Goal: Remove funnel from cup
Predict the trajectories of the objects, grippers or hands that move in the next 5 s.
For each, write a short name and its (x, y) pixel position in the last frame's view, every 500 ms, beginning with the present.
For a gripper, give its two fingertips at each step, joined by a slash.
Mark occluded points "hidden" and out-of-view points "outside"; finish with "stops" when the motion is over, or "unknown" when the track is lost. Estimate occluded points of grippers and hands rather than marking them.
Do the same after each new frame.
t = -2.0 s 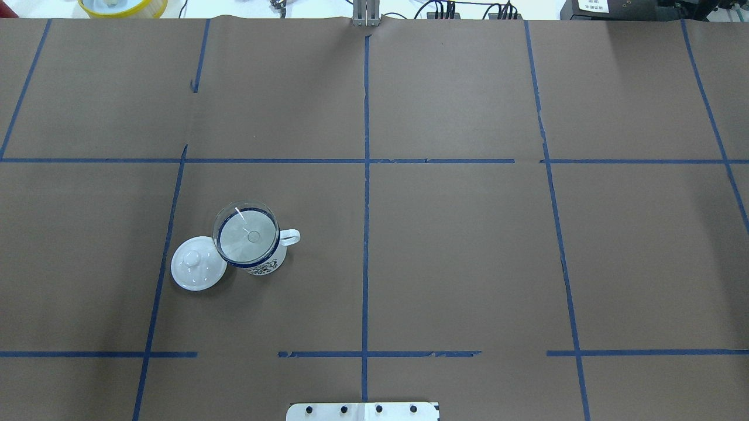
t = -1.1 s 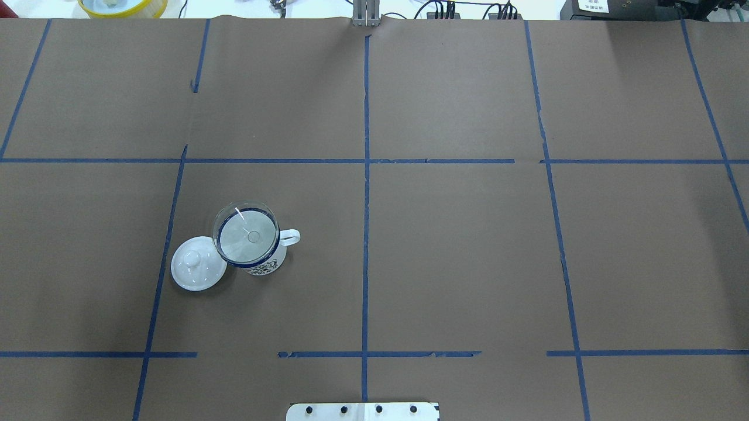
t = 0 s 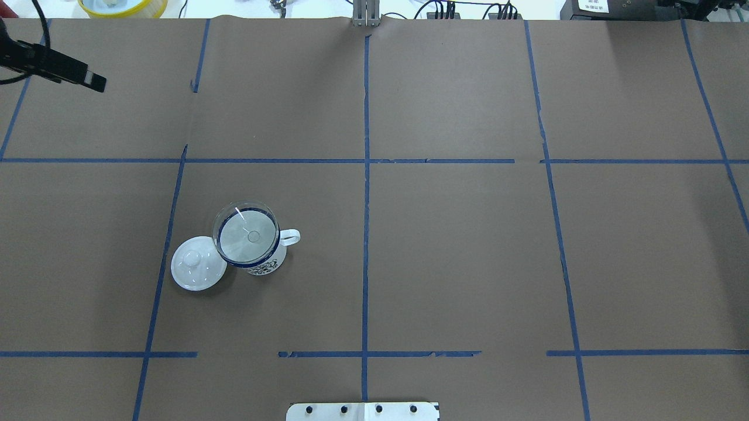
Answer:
clear glass funnel: (246, 234) (246, 234) (246, 234) (246, 234) (246, 234) (246, 234) (248, 237) (237, 221) (231, 184) (231, 127) (240, 94)
robot's left gripper: (66, 80)/(105, 88) (154, 135)/(194, 138) (217, 169)/(265, 166) (245, 214)/(294, 209) (248, 232)/(293, 229) (270, 235)/(290, 234) (280, 234)/(282, 234) (275, 221)/(276, 221) (253, 183)/(254, 182) (255, 101)/(256, 100) (246, 66)/(247, 65)

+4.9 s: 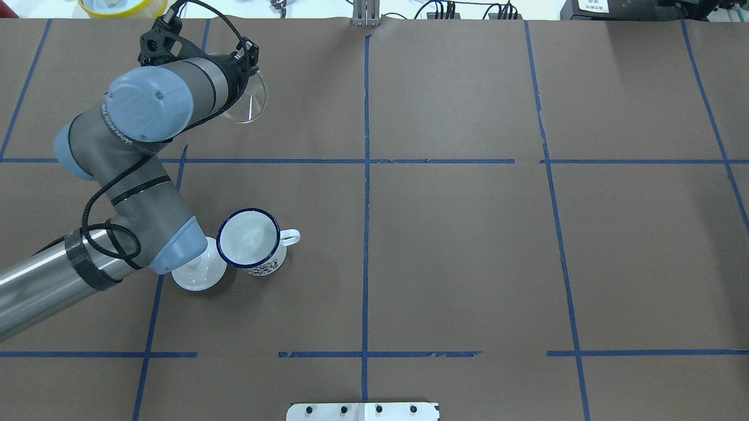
robot's left gripper: (251, 70)/(251, 68) (242, 63)/(243, 61) (240, 68)/(244, 61) (229, 82)/(256, 56) (180, 116)/(220, 111) (104, 174)/(143, 185) (107, 209)/(149, 221) (152, 231)/(194, 243) (173, 245)/(209, 254) (178, 247)/(206, 255) (181, 249)/(204, 255)

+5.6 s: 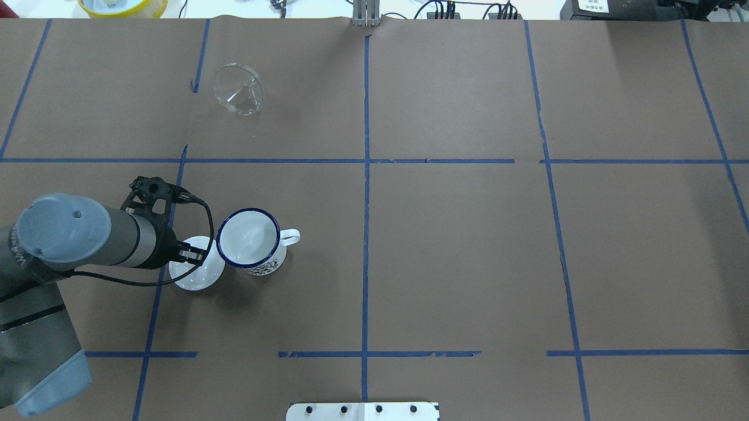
white round lid with knob: (195, 263) (188, 250) (189, 225) (233, 225) (249, 228) (249, 233) stops
robot's left gripper: (185, 251)/(201, 256) (169, 235)/(186, 239) (174, 210)/(193, 214) (227, 207)/(246, 209) (237, 219)/(255, 221) (235, 221)/(253, 223) (233, 222)/(252, 223) stops

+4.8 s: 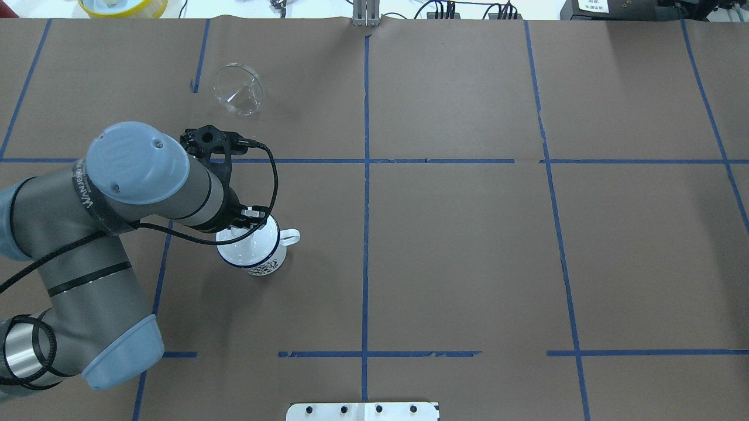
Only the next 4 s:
robot's left gripper: (233, 224)/(252, 225) (216, 216)/(260, 222) (119, 147)/(165, 167) outside/(9, 163) outside outside stops

